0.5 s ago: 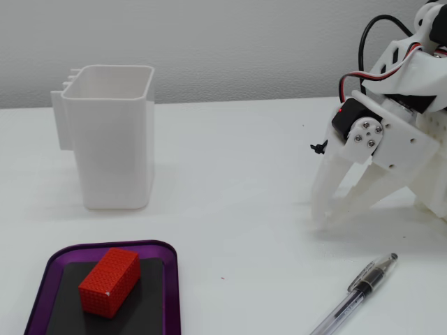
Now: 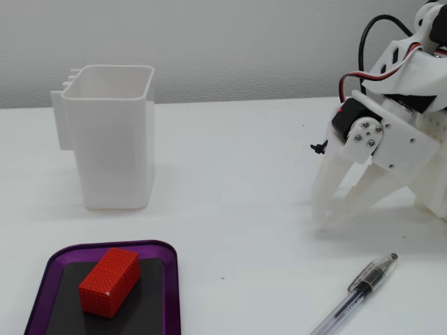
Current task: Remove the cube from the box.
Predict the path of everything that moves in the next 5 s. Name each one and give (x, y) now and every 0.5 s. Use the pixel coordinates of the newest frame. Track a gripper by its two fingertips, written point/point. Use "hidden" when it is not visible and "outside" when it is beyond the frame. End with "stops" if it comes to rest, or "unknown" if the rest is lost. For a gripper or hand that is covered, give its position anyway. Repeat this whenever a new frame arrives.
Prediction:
red block: (110, 283) (110, 283) (110, 283) (110, 283) (110, 283) (110, 283) (107, 258) (99, 186) (132, 168) (210, 213) (283, 256)
white robot gripper: (318, 223)/(323, 228) (297, 209)/(306, 218) (273, 197)/(287, 210) (199, 216)/(236, 235) (124, 234)/(185, 260) (84, 256)/(156, 286) (81, 253)/(147, 280) (71, 185)/(126, 209) (105, 172)/(151, 188) (187, 221)/(229, 225) (261, 264)/(302, 258)

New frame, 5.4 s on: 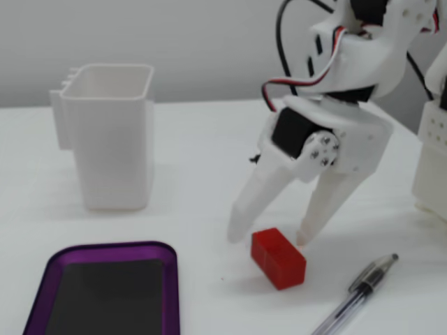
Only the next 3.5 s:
white robot gripper: (234, 240)/(301, 244) (231, 46)/(291, 114) (261, 182)/(322, 219) (312, 219)/(329, 229) stops

